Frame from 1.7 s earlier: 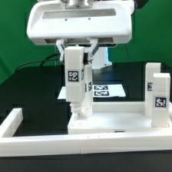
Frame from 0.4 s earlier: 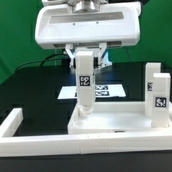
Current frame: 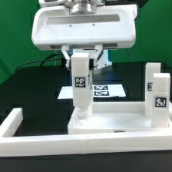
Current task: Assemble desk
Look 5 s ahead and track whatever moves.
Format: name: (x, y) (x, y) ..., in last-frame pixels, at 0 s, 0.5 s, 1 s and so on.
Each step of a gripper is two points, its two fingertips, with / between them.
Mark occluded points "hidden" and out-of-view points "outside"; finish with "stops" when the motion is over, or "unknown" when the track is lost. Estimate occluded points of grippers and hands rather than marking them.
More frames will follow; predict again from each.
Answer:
white desk leg: (81, 84) (76, 92) (80, 95) (81, 97) (82, 99) stops
gripper: (75, 68)/(90, 68) (67, 77)/(81, 78) (74, 80)/(88, 81) (74, 86)/(88, 86) (71, 87)/(96, 88) (67, 86)/(100, 88) (64, 76)/(97, 76) (70, 77)/(104, 73) (67, 88)/(100, 84) (76, 87)/(91, 86) (79, 86)/(90, 86)

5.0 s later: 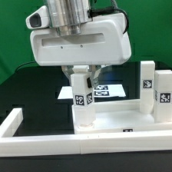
white desk leg: (84, 100) (86, 101) (87, 102) (88, 102) (87, 103) (85, 103) (85, 103) (86, 104) stops
gripper: (79, 86)/(90, 86) (85, 88)/(88, 91) (86, 88)/(89, 93) (83, 89)/(103, 92) (71, 90)/(102, 88) (78, 94)/(101, 91) (80, 92)/(92, 93) (87, 91)/(89, 95) (85, 91)/(94, 97) (82, 91)/(109, 93) (72, 94)/(105, 91)

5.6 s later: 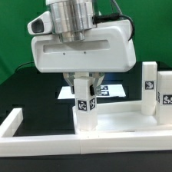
gripper: (79, 93)/(93, 94) (86, 91)/(91, 95) (90, 92)/(89, 96) (78, 92)/(97, 96) (70, 94)/(100, 94) (75, 97)/(103, 93) (79, 96)/(93, 95) (84, 93)/(91, 96) (86, 93)/(89, 97) (87, 93)/(82, 98) (87, 93)/(81, 98)

